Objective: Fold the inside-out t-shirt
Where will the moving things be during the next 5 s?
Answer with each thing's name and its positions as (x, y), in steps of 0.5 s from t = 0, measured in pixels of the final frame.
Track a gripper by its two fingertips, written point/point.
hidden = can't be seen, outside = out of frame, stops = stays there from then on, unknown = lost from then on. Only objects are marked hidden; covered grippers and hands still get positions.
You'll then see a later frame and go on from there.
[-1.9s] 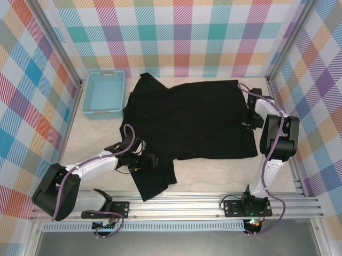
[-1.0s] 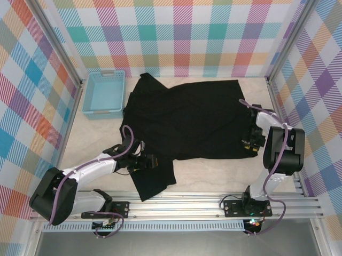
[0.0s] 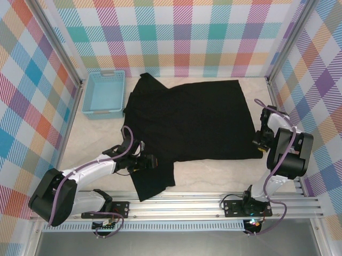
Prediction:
robot's left gripper: (141, 166)/(154, 164) (141, 166)/(154, 164) (140, 166)/(154, 164) (133, 162)/(148, 159) (135, 139)/(149, 135) (135, 129)/(149, 126) (138, 118)/(151, 114) (128, 135)/(141, 130) (126, 174)/(136, 171) (128, 181)/(135, 179) (129, 182)/(132, 181)
robot's right gripper: (263, 150)/(263, 150) (265, 148)/(265, 148) (261, 151)/(265, 153) (231, 133)/(239, 135) (206, 134)/(214, 136) (207, 129)/(215, 132) (205, 122)/(213, 124) (209, 128)/(217, 130) stops

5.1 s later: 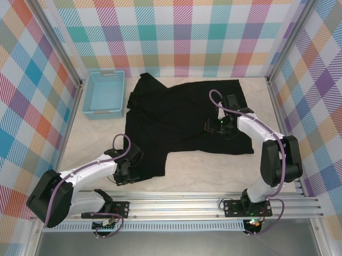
black t-shirt: (183, 123) (183, 122) (184, 121) (184, 121) (184, 121) (184, 122) (184, 121) (184, 120) (184, 118) (183, 116) (183, 115)
robot's left gripper: (130, 181)/(131, 181) (138, 168)/(138, 168) (142, 162)/(142, 162) (143, 162)/(143, 162) (138, 153)/(138, 153) (127, 153)/(128, 153) (120, 161)/(120, 161) (125, 146)/(125, 146) (125, 121)/(125, 121) (128, 109)/(128, 109) (131, 103)/(131, 103)
robot's right gripper: (208, 129)/(216, 131) (238, 139)/(247, 144) (251, 147)/(258, 153) (250, 153)/(253, 156) (252, 153)/(253, 153) (255, 151)/(255, 151) (256, 152)/(257, 152) (256, 148)/(256, 148) (252, 131)/(253, 131) (250, 126)/(250, 126) (250, 124)/(251, 125)

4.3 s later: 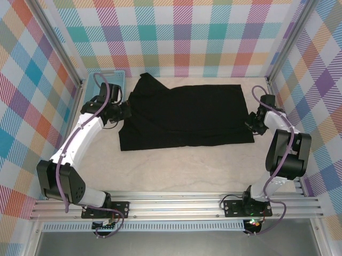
robot's left gripper: (127, 112)/(127, 112) (130, 106)/(131, 106) (129, 103)/(129, 103) (129, 103)/(129, 103) (129, 103)/(129, 103) (130, 100)/(130, 100) (131, 97)/(132, 97) (131, 96)/(131, 96) (130, 96)/(130, 96) (127, 94)/(127, 94) (132, 89)/(135, 88)
robot's right gripper: (249, 127)/(250, 127) (250, 125)/(251, 126) (251, 123)/(252, 124) (247, 121)/(248, 122) (247, 118)/(248, 119) (249, 117)/(251, 117) (247, 108)/(251, 111) (239, 116)/(243, 119) (236, 115)/(239, 116) (238, 112)/(240, 113) (240, 109)/(243, 111)

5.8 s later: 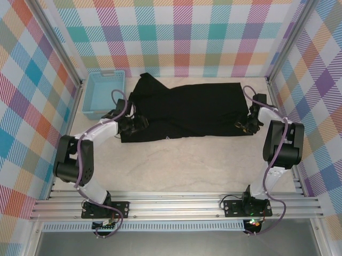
black t-shirt: (183, 111) (183, 112) (185, 121) (184, 124) (184, 124) (184, 124) (184, 124) (184, 124) (184, 124) (185, 126) (185, 132)
robot's left gripper: (137, 127)/(145, 124) (135, 137)/(143, 134) (133, 148)/(140, 145) (128, 140)/(136, 136) (115, 142)/(122, 135) (114, 143)/(122, 137) (114, 144)/(122, 138) (115, 144)/(123, 138) (122, 143)/(130, 138) (133, 143)/(141, 138) (131, 151)/(139, 146)
robot's right gripper: (237, 126)/(243, 130) (246, 131)/(250, 133) (252, 142)/(256, 144) (202, 126)/(210, 125) (143, 135)/(148, 129) (144, 136)/(146, 132) (147, 131)/(147, 131) (158, 119)/(159, 118) (184, 112)/(192, 112) (230, 133)/(237, 136) (236, 146)/(242, 151)

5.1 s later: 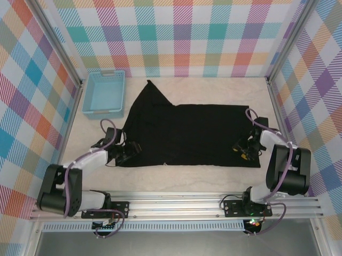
robot's left gripper: (130, 155)/(138, 150) (128, 132)/(137, 126) (138, 95)/(147, 92) (143, 90)/(151, 87) (145, 88)/(151, 85) (147, 85)/(149, 85) (149, 85)/(149, 85) (150, 85)/(150, 85) (150, 81)/(150, 81) (150, 80)/(150, 80) (147, 73)/(147, 73)
robot's right gripper: (236, 150)/(242, 155) (229, 128)/(237, 132) (229, 116)/(239, 119) (230, 114)/(239, 117) (227, 115)/(237, 118) (227, 114)/(236, 118) (233, 108)/(242, 112) (242, 107)/(250, 111) (243, 109)/(246, 110) (244, 107)/(245, 107) (246, 101)/(247, 101)

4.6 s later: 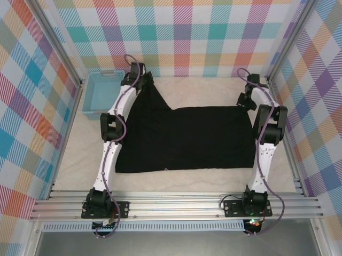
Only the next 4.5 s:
black t-shirt: (184, 136) (185, 137) (186, 139) (187, 144) stops
robot's left gripper: (150, 79)/(150, 79) (145, 74)/(146, 74) (139, 95)/(139, 95) (132, 112)/(132, 112) (132, 127)/(132, 127) (132, 134)/(132, 133) (134, 140)/(134, 140) (134, 139)/(134, 139) (136, 143)/(136, 142) (136, 143)/(136, 143)
robot's right gripper: (244, 107)/(245, 107) (247, 100)/(247, 101) (250, 111)/(251, 112) (253, 117)/(254, 118) (252, 127)/(253, 128) (251, 134)/(254, 136) (235, 124)/(243, 127) (239, 137)/(244, 139) (224, 127)/(232, 130) (159, 153)/(164, 153)

